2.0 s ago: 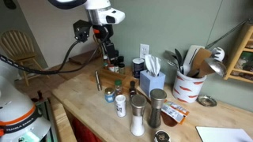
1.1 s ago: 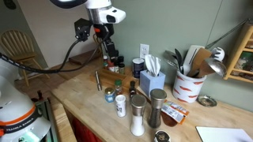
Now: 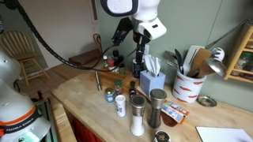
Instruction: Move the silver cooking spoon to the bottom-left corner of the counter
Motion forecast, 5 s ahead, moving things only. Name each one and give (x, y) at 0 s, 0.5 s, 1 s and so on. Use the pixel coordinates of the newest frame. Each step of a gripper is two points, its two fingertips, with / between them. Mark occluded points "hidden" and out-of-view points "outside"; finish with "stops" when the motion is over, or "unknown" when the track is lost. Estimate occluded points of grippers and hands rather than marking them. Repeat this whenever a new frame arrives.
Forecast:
gripper: (139, 64)/(141, 52) (139, 63)/(141, 51) (141, 67)/(145, 53) (141, 62)/(150, 49) (149, 63)/(160, 50) (152, 62)/(163, 49) (158, 64)/(170, 52) (162, 66)/(174, 54) (167, 64)/(180, 54) (168, 65)/(180, 55) (175, 60)/(179, 56)

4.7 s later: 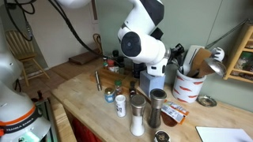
silver slotted spoon with black handle: (179, 73) (182, 72) (183, 68) (184, 61) (185, 55) (177, 46) (165, 43) (146, 58) (130, 71) (125, 73) (121, 75)
gripper: (171, 62)/(180, 56) (178, 58)/(178, 57) (181, 56)/(181, 55) (183, 46)/(184, 46) (182, 32)/(182, 31) (179, 17)/(179, 16) (161, 6)/(161, 5) (144, 23)/(145, 22) (137, 40)/(138, 40) (133, 43)/(133, 43) (130, 44)/(130, 44)

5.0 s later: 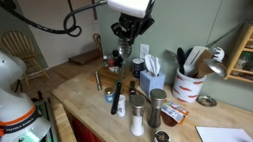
silver slotted spoon with black handle: (121, 75) (98, 73) (84, 65) (75, 54) (73, 52) (73, 55) (73, 57) (73, 59) (73, 65) (76, 71) (76, 73)
gripper: (130, 44)/(130, 44) (109, 44)/(110, 44) (94, 33)/(94, 33) (82, 25)/(83, 25) (81, 26)/(82, 25) (75, 30)/(75, 30) (70, 37)/(70, 37) (69, 39)/(69, 39) (67, 49)/(67, 49) (69, 57)/(69, 57) (68, 60)/(68, 60)

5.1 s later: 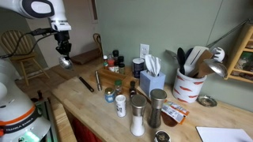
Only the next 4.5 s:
silver slotted spoon with black handle: (75, 73) (75, 78) (76, 82) (79, 84) (79, 86) stops
gripper: (68, 60)/(68, 60) (68, 65)/(68, 65) (70, 72)/(70, 71) (72, 76)/(72, 76) (72, 78)/(72, 78) (72, 79)/(72, 79) (71, 78)/(74, 77) (72, 70)/(77, 66) (71, 66)/(82, 62) (56, 64)/(75, 61)

